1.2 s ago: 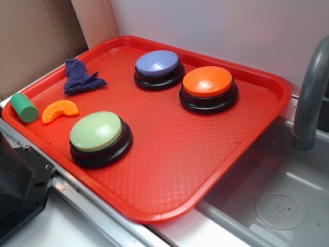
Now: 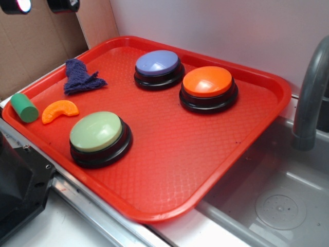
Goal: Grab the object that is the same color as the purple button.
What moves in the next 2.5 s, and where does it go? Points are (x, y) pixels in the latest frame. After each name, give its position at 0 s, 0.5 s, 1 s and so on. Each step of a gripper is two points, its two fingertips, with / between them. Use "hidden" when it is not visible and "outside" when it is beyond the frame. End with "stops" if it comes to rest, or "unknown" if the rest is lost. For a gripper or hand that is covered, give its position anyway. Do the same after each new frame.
dark purple cloth: (81, 79) (81, 79) (81, 79) (82, 79) (84, 79) (83, 86)
robot's right gripper: (29, 15)/(68, 13) (30, 15)/(69, 13) (55, 59)/(91, 52) (62, 75)/(94, 65) (70, 82)/(99, 77) (78, 75)/(95, 72)

